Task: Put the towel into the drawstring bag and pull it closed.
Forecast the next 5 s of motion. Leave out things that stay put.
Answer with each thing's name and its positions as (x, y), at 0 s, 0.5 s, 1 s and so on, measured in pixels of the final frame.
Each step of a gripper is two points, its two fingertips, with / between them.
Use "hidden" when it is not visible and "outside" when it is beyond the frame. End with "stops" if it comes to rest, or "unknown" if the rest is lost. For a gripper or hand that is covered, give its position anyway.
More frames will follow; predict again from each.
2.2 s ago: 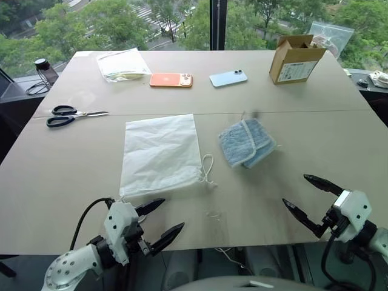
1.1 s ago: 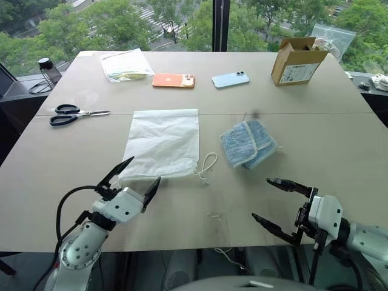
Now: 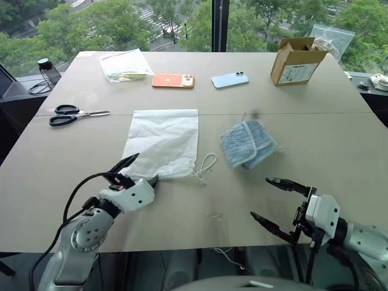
white drawstring bag: (162, 145) (162, 145) (162, 141) (175, 137) (188, 136) (189, 138) (184, 136) (189, 135) (197, 134) (195, 131) (193, 129)
folded blue towel: (247, 143) (247, 143) (247, 143) (247, 143) (247, 143) (247, 144) (246, 147) (246, 152) (216, 158) (213, 158) (210, 153)
left gripper: (139, 153)/(158, 175) (142, 154)/(160, 177) (143, 149)/(158, 171) (175, 144)/(181, 155) (204, 146)/(204, 148) (205, 151)/(205, 153) (196, 147)/(196, 150) (199, 141)/(199, 143) (211, 144)/(211, 146) (221, 132)/(221, 134) (215, 130)/(215, 132)
right gripper: (266, 179)/(250, 212) (265, 179)/(250, 212) (264, 174)/(248, 207) (265, 149)/(246, 175) (264, 129)/(244, 148) (257, 127)/(240, 142) (248, 135)/(238, 144) (244, 151)/(242, 153) (217, 153)/(215, 156) (215, 156)/(213, 159) (215, 152)/(210, 157)

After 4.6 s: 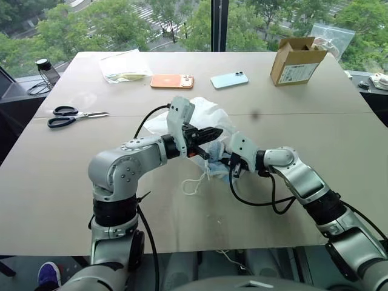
white drawstring bag: (195, 130) (193, 129) (191, 128) (191, 126) (190, 125) (187, 124) (187, 124) (181, 125) (185, 125) (192, 125) (181, 62)
folded blue towel: (214, 158) (209, 152) (204, 146) (201, 142) (196, 140) (193, 139) (192, 140) (189, 141) (194, 139) (200, 139) (176, 58)
left gripper: (222, 129)/(222, 131) (214, 131)/(214, 132) (205, 132)/(205, 134) (196, 132)/(196, 134) (190, 131)/(190, 133) (185, 133)/(185, 135) (184, 133)/(184, 135) (169, 137)/(176, 145) (168, 155)/(182, 166) (177, 164)/(178, 166) (102, 21)/(105, 23)
right gripper: (216, 157)/(215, 159) (215, 151)/(209, 157) (214, 144)/(203, 154) (225, 134)/(208, 147) (235, 128)/(217, 140) (229, 133)/(217, 142) (225, 135)/(220, 139) (233, 130)/(232, 132) (239, 128)/(238, 130) (242, 125)/(241, 127) (284, 0)/(283, 2)

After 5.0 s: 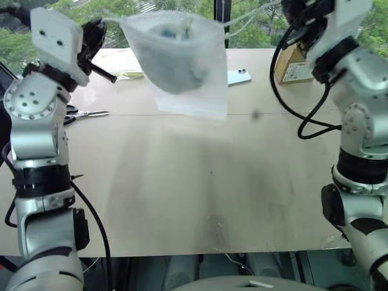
white drawstring bag: (181, 62) (212, 72) (242, 81) (225, 85) (197, 109) (203, 128) (212, 128) (218, 102) (224, 75) (227, 102) (226, 143)
folded blue towel: (176, 58) (205, 78) (233, 99) (223, 101) (204, 112) (210, 123) (217, 122) (220, 110) (224, 96) (226, 110) (226, 138)
left gripper: (102, 21)/(105, 23) (120, 47)/(131, 54) (139, 74)/(157, 86) (160, 86)/(181, 102) (146, 94)/(162, 116) (142, 113)/(158, 134) (156, 125)/(165, 134) (131, 86)/(134, 88) (101, 45)/(104, 47) (135, 84)/(137, 86) (186, 157)/(190, 162)
right gripper: (284, 0)/(283, 2) (292, 13)/(290, 16) (299, 26)/(298, 29) (260, 82)/(258, 85) (243, 112)/(242, 115) (262, 98)/(260, 101) (273, 86)/(271, 89) (328, 43)/(326, 46) (380, 4)/(379, 7) outside (274, 160)/(267, 167)

